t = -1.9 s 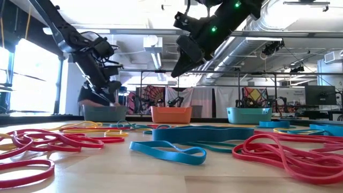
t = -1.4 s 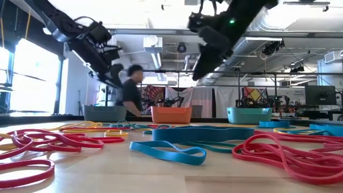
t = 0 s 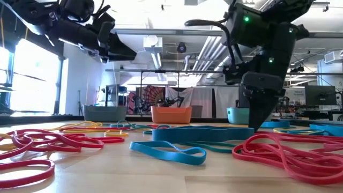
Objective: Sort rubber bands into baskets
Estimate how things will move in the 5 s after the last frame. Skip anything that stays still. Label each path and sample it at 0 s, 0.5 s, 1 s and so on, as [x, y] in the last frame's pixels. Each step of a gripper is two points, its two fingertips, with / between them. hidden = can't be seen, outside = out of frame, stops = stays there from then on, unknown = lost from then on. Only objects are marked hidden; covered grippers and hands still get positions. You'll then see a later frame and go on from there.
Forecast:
thin red rubber band: [274, 133] [225, 116] [177, 92] [166, 76] [162, 62] [161, 63] [146, 75] [124, 92] [112, 102] [105, 108] hidden
robot's left gripper: [135, 58]/[137, 55] [141, 46]/[141, 42] [153, 52]/[153, 47] [161, 61]/[162, 52] [170, 54]/[171, 44] [169, 54]/[169, 54] [155, 60]/[155, 60] [120, 79]/[120, 79] [108, 102]/[108, 102] [104, 102]/[109, 103] [116, 85]/[120, 85]
robot's right gripper: [250, 135]/[250, 135] [203, 107]/[203, 107] [169, 70]/[169, 70] [160, 45]/[160, 45] [155, 31]/[155, 31] [160, 36]/[160, 36] [162, 44]/[168, 44] [165, 48]/[172, 48] [165, 48]/[172, 48] [167, 59]/[174, 60] [184, 81]/[186, 82]

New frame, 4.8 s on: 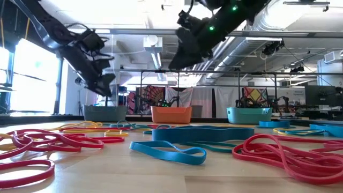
thin red rubber band: [168, 126] [168, 126] [168, 126] [168, 126] [168, 126] [168, 126] [168, 126] [167, 117] [165, 106] [153, 95] [141, 89]
robot's left gripper: [106, 95]/[112, 96] [126, 73]/[127, 71] [126, 72]/[126, 70] [127, 69]/[127, 66] [127, 68]/[127, 65] [127, 69]/[126, 66] [125, 74]/[124, 71] [123, 78]/[122, 74] [125, 73]/[123, 70] [136, 74]/[135, 72] [145, 80]/[144, 81]
robot's right gripper: [170, 69]/[175, 70] [195, 99]/[192, 99] [193, 112]/[189, 111] [196, 120]/[195, 120] [193, 119]/[191, 119] [191, 118]/[188, 118] [192, 134]/[188, 133] [194, 133]/[194, 133] [177, 97]/[177, 97] [152, 79]/[152, 79] [147, 75]/[147, 75]

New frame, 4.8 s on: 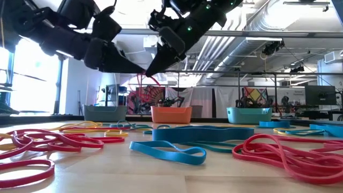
thin red rubber band: [144, 87] [137, 92] [131, 97] [114, 100] [106, 104] [110, 104] [108, 104] [107, 105] hidden hidden hidden
robot's left gripper: [145, 72]/[144, 72] [142, 86]/[141, 87] [136, 88]/[136, 88] [115, 89]/[115, 89] [108, 101]/[108, 101] [112, 99]/[115, 98] [117, 91]/[118, 91] [105, 100]/[108, 100] [103, 100]/[111, 96] [101, 91]/[108, 89] [117, 81]/[118, 81]
robot's right gripper: [147, 75]/[147, 75] [147, 75]/[147, 75] [149, 73]/[153, 71] [151, 75]/[156, 73] [150, 75]/[156, 73] [152, 81]/[157, 80] [155, 86]/[158, 86] [156, 86]/[157, 86] [158, 88]/[159, 88] [159, 91]/[161, 91] [154, 90]/[155, 90]

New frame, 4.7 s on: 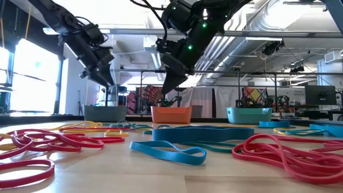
thin red rubber band: [95, 129] [95, 129] [95, 129] [95, 129] [95, 129] [95, 129] [95, 129] [95, 129] [95, 129] [104, 128] [111, 118]
robot's left gripper: [109, 87]/[113, 85] [119, 71]/[119, 71] [114, 53]/[114, 53] [112, 53]/[112, 52] [112, 53]/[112, 53] [112, 53]/[112, 53] [112, 56]/[111, 55] [112, 57]/[111, 56] [112, 58]/[111, 57] [112, 60]/[112, 58] [111, 64]/[110, 62]
robot's right gripper: [163, 94]/[164, 94] [150, 92]/[150, 92] [140, 85]/[141, 86] [120, 107]/[120, 107] [115, 128]/[115, 127] [119, 118]/[119, 118] [119, 103]/[119, 103] [120, 122]/[121, 121] [118, 130]/[119, 130] [134, 127]/[134, 127] [127, 104]/[127, 104]

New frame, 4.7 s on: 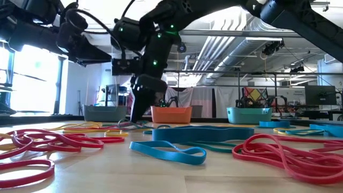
thin red rubber band: [110, 127] [112, 112] [114, 96] [115, 83] [110, 86] [104, 93] [98, 96] [97, 103] [100, 107] stops
robot's left gripper: [112, 60]/[112, 59] [108, 64]/[107, 62] [112, 70]/[110, 65] [116, 72]/[115, 68] [117, 69]/[117, 69] [110, 75]/[110, 75] [105, 81]/[105, 81] [107, 95]/[107, 95] [103, 95]/[108, 95] [112, 102]/[113, 102] [96, 109]/[96, 109]
robot's right gripper: [134, 121]/[134, 121] [123, 87]/[123, 87] [122, 58]/[122, 58] [119, 56]/[119, 56] [121, 56]/[121, 56] [132, 62]/[136, 59] [126, 82]/[126, 82] [123, 85]/[123, 85] [120, 84]/[120, 84] [116, 101]/[116, 101] [115, 100]/[115, 100]

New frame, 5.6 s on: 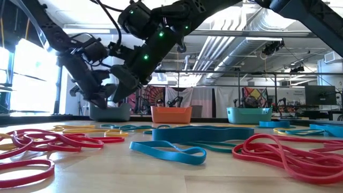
robot's left gripper: [105, 108]/[105, 108] [107, 108]/[107, 108] [108, 107]/[108, 107] [113, 104]/[113, 104] [118, 109]/[118, 109] [119, 85]/[121, 84] [121, 58]/[122, 57] [123, 52]/[124, 51] stops
robot's right gripper: [115, 101]/[115, 101] [115, 101]/[115, 101] [114, 102]/[114, 102] [118, 105]/[118, 105] [124, 109]/[124, 109] [121, 106]/[121, 106] [120, 109]/[120, 109] [182, 81]/[182, 81] [259, 100]/[257, 102] [300, 130]/[294, 128] [304, 144]/[297, 142]

